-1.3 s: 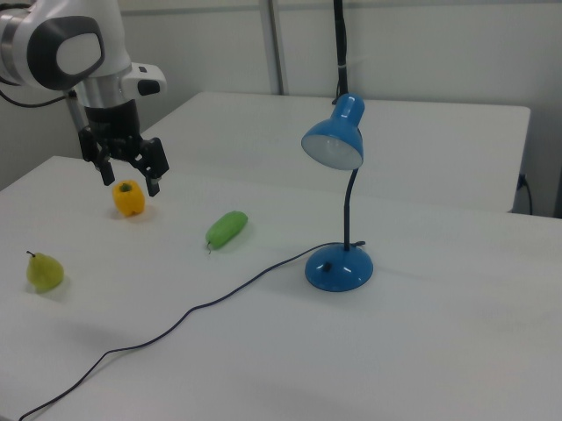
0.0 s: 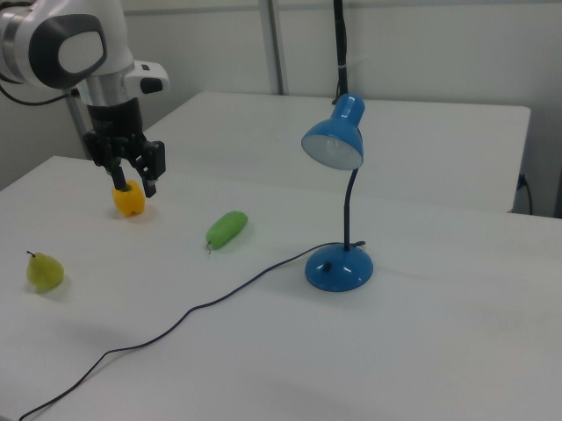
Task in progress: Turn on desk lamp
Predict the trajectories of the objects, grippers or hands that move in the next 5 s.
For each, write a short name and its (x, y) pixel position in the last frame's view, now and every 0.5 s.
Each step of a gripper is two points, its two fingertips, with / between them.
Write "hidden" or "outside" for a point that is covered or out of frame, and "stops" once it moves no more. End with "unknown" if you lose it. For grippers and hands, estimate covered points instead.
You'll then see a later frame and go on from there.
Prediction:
gripper: (151, 194)/(124, 187) (140, 194)/(136, 193) (138, 193)/(138, 193) (173, 203)/(173, 203) (227, 226)/(227, 226) (269, 241)/(268, 241) (306, 248)/(305, 248) (321, 256)/(321, 256) (335, 262)/(335, 262) stops

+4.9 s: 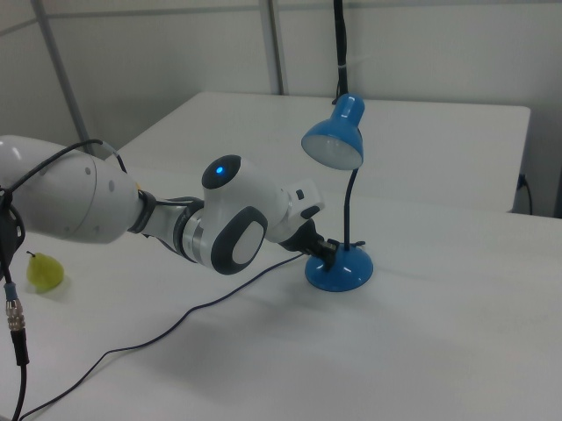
gripper: (332, 261)/(332, 261) (332, 263)/(331, 263) (332, 263)/(331, 263) (332, 263)/(332, 263) (333, 263)/(333, 263) (327, 260)/(327, 260) (287, 263)/(282, 261) (244, 252)/(212, 239) (192, 200)/(162, 184) (163, 189)/(134, 175) (177, 187)/(139, 180)

